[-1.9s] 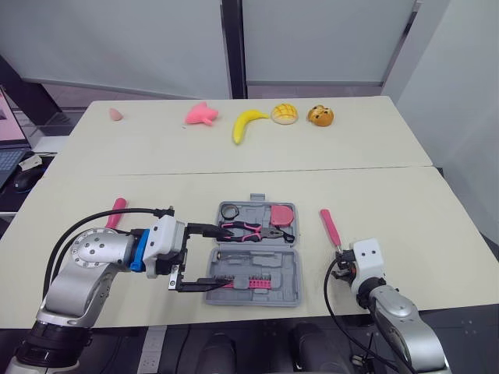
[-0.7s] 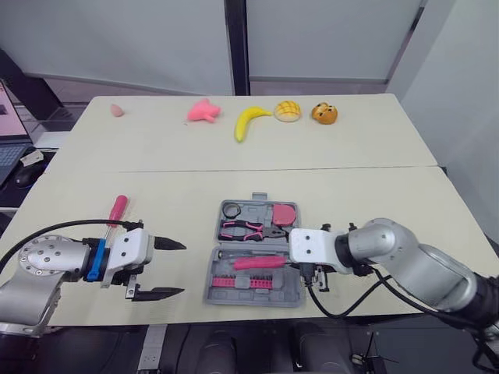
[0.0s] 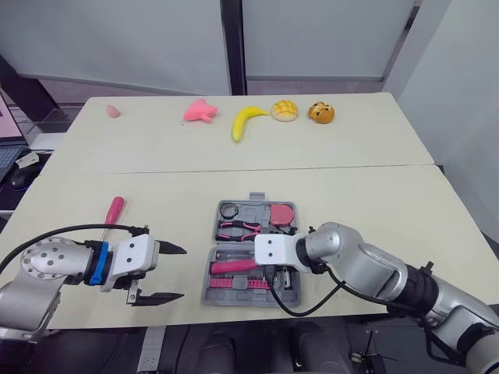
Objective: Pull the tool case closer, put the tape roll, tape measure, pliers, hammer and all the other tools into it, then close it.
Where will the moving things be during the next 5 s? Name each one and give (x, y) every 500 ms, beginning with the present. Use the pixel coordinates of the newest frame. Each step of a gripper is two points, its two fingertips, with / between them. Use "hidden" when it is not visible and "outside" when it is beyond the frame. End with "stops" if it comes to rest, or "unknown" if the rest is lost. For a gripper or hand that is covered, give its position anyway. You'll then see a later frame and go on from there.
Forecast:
left gripper: (187, 252)/(185, 295) (184, 252)/(181, 295) (186, 252)/(184, 293) (189, 251)/(186, 293) (189, 252)/(186, 295) (154, 249)/(162, 282) (120, 245)/(138, 270) (69, 256)/(99, 270) (38, 270)/(74, 278) (42, 256)/(79, 259) (66, 238)/(101, 238)
right gripper: (267, 263)/(267, 268) (263, 263)/(263, 268) (264, 265)/(263, 272) (259, 264)/(258, 272) (249, 268)/(249, 273) (289, 255)/(289, 259) (329, 241)/(329, 245) (368, 242)/(366, 250) (384, 240)/(378, 268) (383, 215)/(372, 253) (347, 197)/(337, 238)

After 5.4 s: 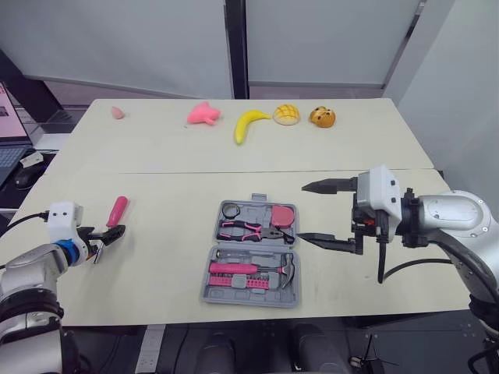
pink-handled screwdriver: (111, 226) (116, 227) (124, 234) (147, 252) (167, 255) (176, 256) stops
left gripper: (94, 228)/(126, 226) (114, 224)/(133, 225) (126, 232)/(132, 232) (149, 249)/(156, 249) (167, 252)/(174, 253) (170, 254)/(187, 253) (163, 256)/(192, 253) (155, 252)/(186, 256) (157, 228)/(171, 250) (182, 230)/(163, 241) (183, 237)/(168, 244)
right gripper: (301, 189)/(296, 235) (296, 189)/(290, 236) (296, 192)/(289, 238) (296, 193)/(288, 238) (297, 194)/(289, 238) (298, 195)/(291, 239) (299, 196)/(293, 240) (299, 196)/(293, 240) (298, 200)/(290, 243) (292, 206)/(285, 248) (293, 210)/(285, 252)

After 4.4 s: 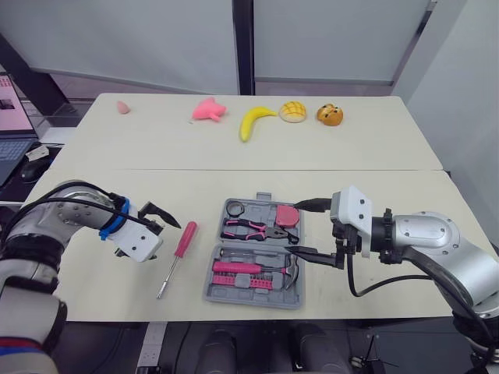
pink-handled screwdriver: (177, 256) (178, 256) (178, 256) (178, 254) (181, 247) (185, 236) (180, 234) (175, 242) (169, 248) stops
left gripper: (182, 228)/(162, 240) (183, 236)/(167, 243) (184, 243)/(173, 246) (184, 245)/(175, 246) (187, 239)/(179, 241) (191, 229)/(184, 234) (184, 230)/(182, 237) (174, 238)/(179, 245) (167, 243)/(176, 247) (165, 244)/(173, 247) (150, 246)/(176, 248)
right gripper: (292, 206)/(285, 248) (293, 209)/(285, 251) (294, 212)/(285, 255) (291, 218)/(283, 261) (284, 226)/(278, 269) (278, 230)/(274, 273) (272, 229)/(268, 272) (265, 227)/(261, 271) (261, 223)/(257, 267) stops

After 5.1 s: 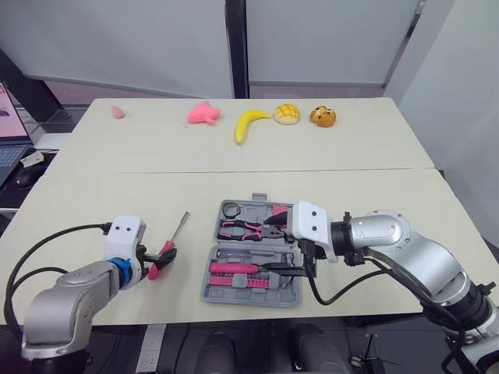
pink-handled screwdriver: (167, 249) (167, 249) (167, 249) (164, 250) (161, 252) (207, 288) (235, 296) (243, 298) (239, 294) (242, 291) (249, 286)
left gripper: (146, 247)/(176, 249) (151, 247)/(184, 248) (156, 247)/(191, 247) (158, 247)/(182, 249) (160, 248)/(169, 252) (210, 282)/(211, 296) (235, 289)/(236, 303) (244, 290)/(242, 304) (239, 286)/(239, 301) (241, 285)/(240, 299) (249, 280)/(248, 293)
right gripper: (264, 222)/(259, 266) (262, 220)/(256, 264) (260, 219)/(253, 262) (264, 218)/(258, 261) (271, 217)/(264, 259) (296, 231)/(292, 278) (311, 252)/(310, 298) stops

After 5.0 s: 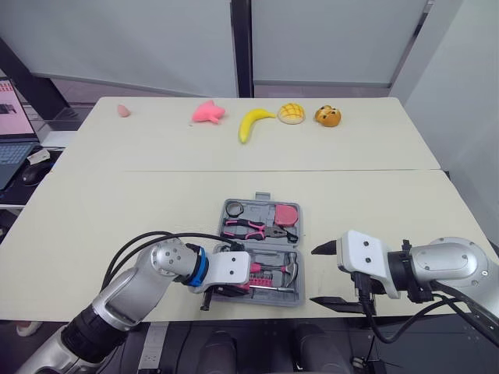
pink-handled screwdriver: (249, 286) (244, 292) (246, 292) (247, 292) (247, 292) (247, 292) (247, 292) (247, 292) (247, 292) (248, 294) (247, 298)
left gripper: (249, 280)/(248, 293) (244, 286)/(243, 299) (244, 285)/(244, 301) (244, 285)/(244, 299) (243, 286)/(243, 295) (242, 287)/(242, 291) (241, 290)/(241, 294) (204, 242)/(205, 246) (211, 233)/(212, 237) (217, 239)/(217, 243) (219, 246)/(219, 249)
right gripper: (311, 252)/(310, 298) (311, 252)/(310, 298) (311, 252)/(310, 298) (310, 252)/(309, 299) (309, 252)/(307, 299) (308, 252)/(306, 299) (308, 252)/(306, 299) (320, 231)/(313, 259) (313, 249)/(312, 252) (301, 247)/(300, 250) (292, 248)/(291, 250)

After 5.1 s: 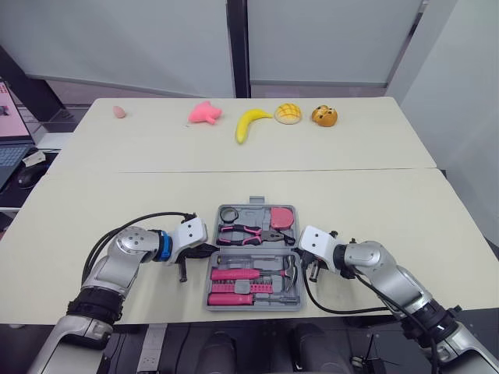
left gripper: (219, 248)/(218, 251) (218, 252)/(218, 254) (218, 254)/(218, 256) (217, 254)/(217, 256) (219, 263)/(219, 266) (224, 287)/(224, 291) (244, 291)/(244, 295) (245, 293)/(245, 296) stops
right gripper: (292, 249)/(291, 251) (292, 250)/(291, 253) (291, 252)/(291, 254) (292, 253)/(291, 255) (296, 252)/(295, 254) (302, 248)/(301, 251) (303, 249)/(302, 252) (291, 239)/(291, 242) (279, 228)/(279, 232) (270, 220)/(270, 224) (269, 220)/(269, 224)

